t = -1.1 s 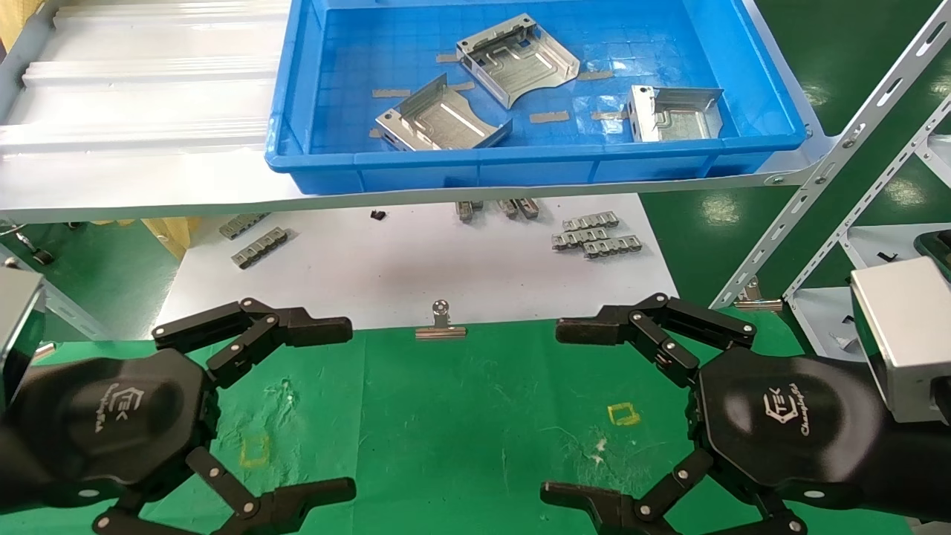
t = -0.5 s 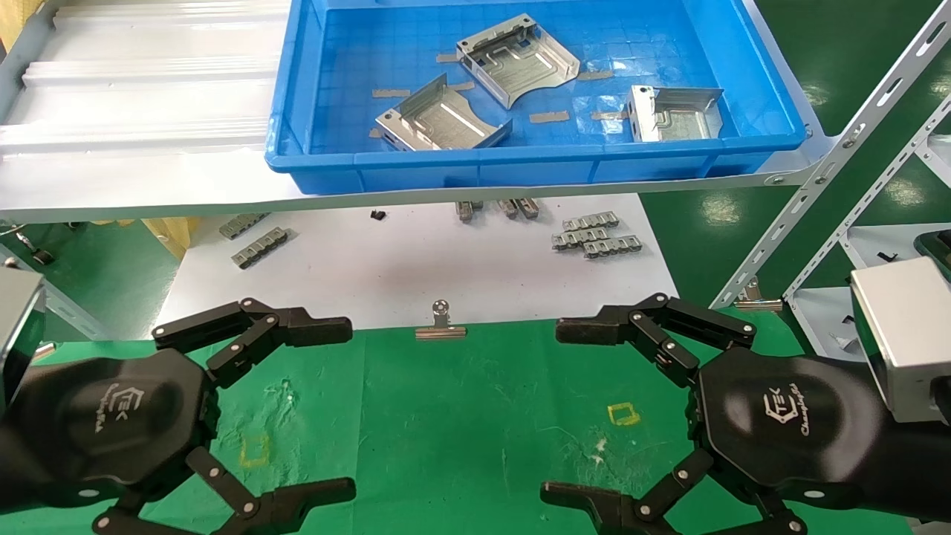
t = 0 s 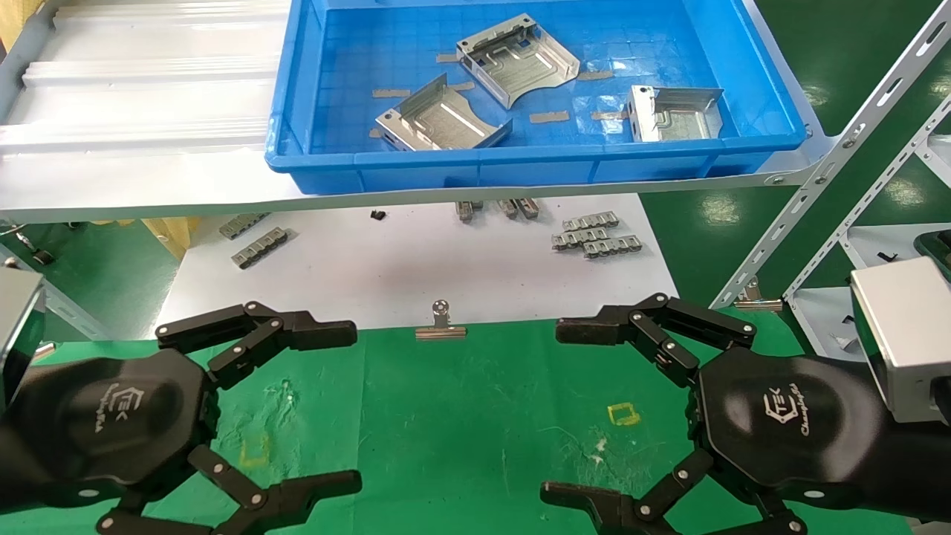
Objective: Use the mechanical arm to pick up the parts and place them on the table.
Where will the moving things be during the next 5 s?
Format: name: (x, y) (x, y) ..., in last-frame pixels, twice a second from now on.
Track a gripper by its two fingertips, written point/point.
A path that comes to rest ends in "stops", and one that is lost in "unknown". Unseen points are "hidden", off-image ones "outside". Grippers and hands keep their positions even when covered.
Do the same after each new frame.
silver metal bracket: (517, 59) (517, 59) (517, 59) (517, 59) (517, 59) (517, 59) (516, 59) (510, 44) (518, 21) (555, 90) (582, 270)
left gripper: (355, 333)/(360, 480) (370, 351)/(376, 450) (378, 378)/(380, 417) (379, 389)/(379, 403) (379, 389)/(379, 403) (378, 382)/(380, 410) (373, 360)/(378, 438) (360, 338)/(366, 471) (352, 330)/(355, 486) stops
right gripper: (557, 331)/(542, 492) (557, 331)/(542, 492) (514, 183)/(499, 280) (457, 43)/(451, 52) (459, 69)/(453, 79) (458, 76)/(451, 87) (465, 72)/(459, 83) (467, 57)/(464, 64) (480, 36)/(476, 42) (524, 120)/(520, 127) (568, 326)/(566, 337)

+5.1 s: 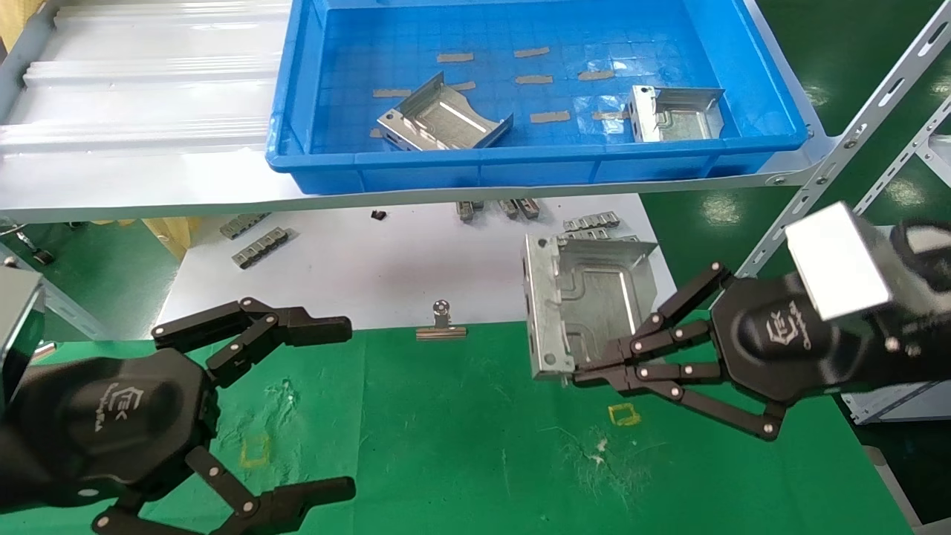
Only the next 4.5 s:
silver metal bracket: (587, 306) (619, 419) stops
right gripper: (576, 367)/(575, 379) (619, 476)/(620, 485) (618, 460)/(619, 468) (620, 456)/(621, 462) (614, 441)/(618, 463) (597, 372)/(596, 419) (581, 286)/(569, 362) (576, 287)/(562, 377) (551, 291)/(533, 386) (545, 300)/(527, 410)

